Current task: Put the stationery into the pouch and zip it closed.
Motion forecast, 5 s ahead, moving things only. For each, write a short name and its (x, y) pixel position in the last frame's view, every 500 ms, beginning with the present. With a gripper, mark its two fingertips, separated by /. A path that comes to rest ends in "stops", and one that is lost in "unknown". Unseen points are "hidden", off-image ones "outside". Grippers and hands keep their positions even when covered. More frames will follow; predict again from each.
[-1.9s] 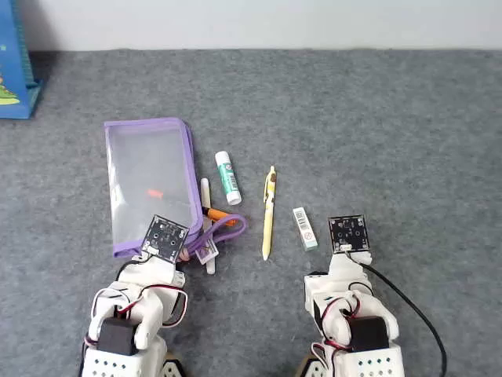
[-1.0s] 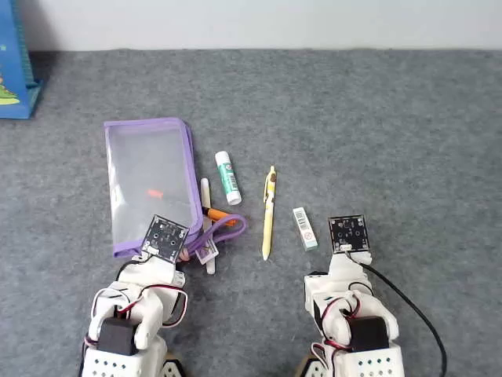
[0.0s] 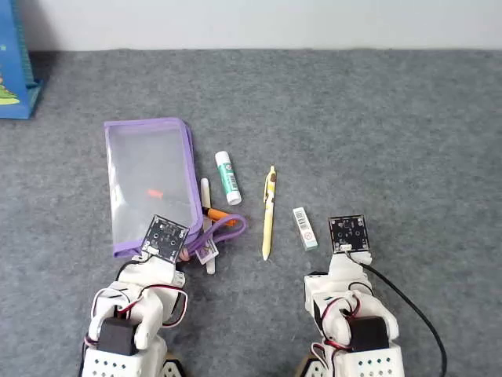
clear pouch with purple zipper: (153, 187) (153, 187) (153, 187) (153, 187) (153, 187) (153, 187) (153, 187) (153, 187) (153, 187) (161, 177) (169, 167)
black marker with orange cap: (192, 207) (192, 207) (192, 207) (192, 207) (192, 207) (192, 207) (192, 207) (192, 207) (192, 207) (199, 200) (206, 193)
left gripper: (158, 267)/(166, 269) (147, 266)/(156, 268) (114, 267)/(122, 266) (97, 269)/(105, 267) (93, 270)/(102, 268) (94, 270)/(103, 268) (97, 269)/(106, 267) (98, 269)/(107, 266) (98, 269)/(107, 266) (97, 266)/(110, 262) (96, 264)/(112, 258)
right gripper: (325, 273)/(333, 273) (325, 273)/(333, 272) (324, 273)/(332, 272) (314, 270)/(322, 267) (302, 262)/(320, 251) (275, 243)/(302, 224) (245, 231)/(272, 209) (232, 235)/(255, 214) (234, 238)/(244, 228) (269, 228)/(277, 222) (302, 219)/(311, 212)

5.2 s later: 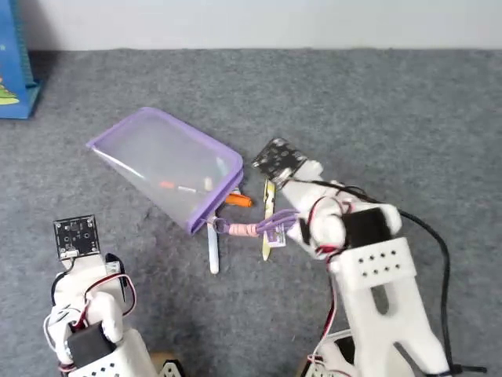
left gripper: (96, 264)/(112, 258) (96, 264)/(112, 258) (96, 264)/(112, 258) (96, 264)/(112, 258) (96, 264)/(112, 258) (96, 264)/(112, 258) (110, 247)/(140, 242) (128, 227)/(174, 222) (140, 220)/(186, 218) (140, 215)/(187, 214) (145, 219)/(192, 219)
right gripper: (298, 221)/(311, 210) (296, 230)/(324, 206) (296, 237)/(322, 214) (249, 236)/(273, 216) (235, 239)/(254, 221) (239, 238)/(248, 229) (227, 231)/(235, 224) (212, 222)/(219, 215) (210, 229)/(217, 222) stops

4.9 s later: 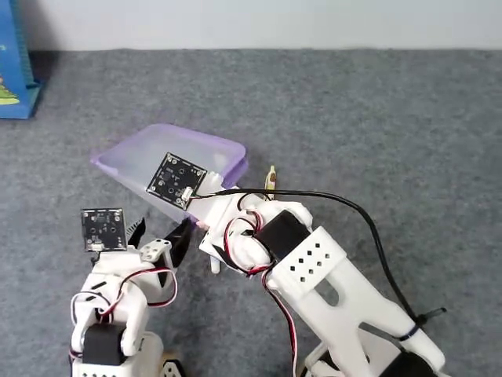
clear pouch with purple zipper: (173, 167) (173, 170) (164, 167) (179, 169) (193, 175) (200, 172) (197, 174) (178, 182) (158, 190) (144, 199) (134, 209)
left gripper: (144, 218)/(191, 218) (150, 222)/(195, 225) (145, 210)/(169, 214) (136, 209)/(143, 210) (126, 209)/(139, 209) (123, 209)/(154, 207) (117, 210)/(153, 207) (107, 214)/(131, 212) (96, 218)/(109, 217) (85, 221)/(93, 222) (74, 225)/(83, 228)
right gripper: (211, 231)/(218, 224) (211, 231)/(218, 224) (204, 239)/(212, 232) (225, 239)/(232, 232) (261, 219)/(268, 211) (286, 209)/(294, 202) (304, 206)/(311, 199) (310, 212)/(318, 205) (316, 219)/(324, 212) (312, 221)/(325, 213) (301, 221)/(323, 210)

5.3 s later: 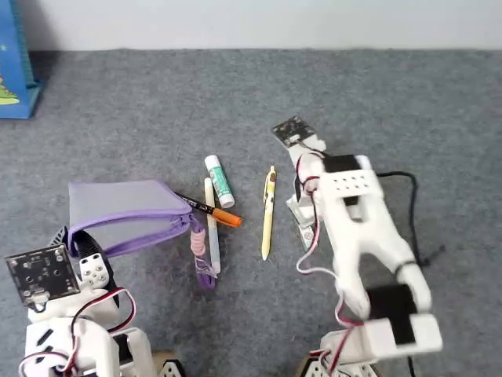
clear pouch with purple zipper: (128, 215) (140, 215) (152, 214) (161, 207) (162, 204) (167, 204) (169, 204) (174, 204) (173, 206) (159, 207) (142, 208)
eraser with barcode sleeve: (305, 229) (307, 229) (308, 230) (287, 207) (216, 192) (179, 191) (175, 194) (169, 188) hidden hidden hidden
left gripper: (67, 227)/(77, 231) (78, 224)/(88, 228) (90, 221)/(100, 226) (102, 213)/(111, 218) (102, 209)/(110, 212) (111, 206)/(120, 210) (114, 205)/(122, 210) (121, 206)/(130, 210) (121, 207)/(129, 211) (105, 209)/(113, 212) (85, 211)/(94, 214)
right gripper: (295, 221)/(322, 209) (298, 222)/(318, 214) (302, 222)/(316, 216) (283, 207)/(304, 199) (200, 189)/(223, 175) (163, 189)/(184, 172) (160, 192)/(181, 175) (155, 186)/(173, 170) (159, 183)/(184, 158) (179, 182)/(208, 161) (203, 182)/(234, 168)

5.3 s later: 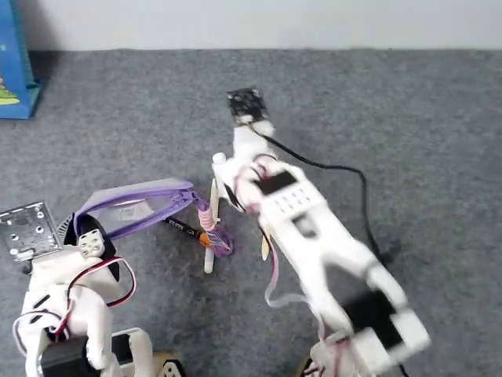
green and white glue stick: (228, 178) (227, 179) (231, 190) (239, 207) (229, 211) (189, 199) (150, 185) (138, 175) (148, 198) (141, 207) (129, 204)
right gripper: (217, 181)/(249, 173) (217, 181)/(242, 174) (221, 183)/(235, 178) (226, 197)/(243, 190) (215, 211)/(237, 199) (177, 207)/(199, 190) (139, 192)/(161, 174) (127, 180)/(148, 163) (136, 190)/(160, 165) (168, 187)/(197, 161) (226, 194)/(256, 181)

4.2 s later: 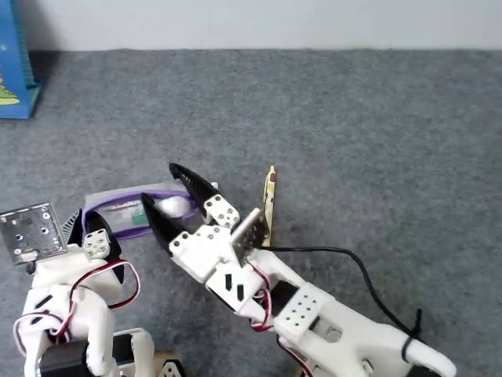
green and white glue stick: (155, 210) (132, 204) (127, 204) stops
yellow pen: (268, 213) (268, 213) (268, 213) (268, 213) (269, 213) (278, 221) (279, 245) (239, 235) (189, 216) (171, 189) (162, 167)
left gripper: (81, 209)/(89, 211) (76, 210)/(85, 213) (71, 211)/(79, 213) stops
right gripper: (143, 194)/(170, 164) (184, 182)/(214, 159) (254, 201)/(284, 196) (257, 195)/(284, 193) (264, 191)/(278, 191) (273, 191)/(284, 191) (268, 202)/(279, 200) (226, 198)/(241, 191) (177, 189)/(196, 177) (163, 171)/(189, 158) (155, 148)/(177, 137)

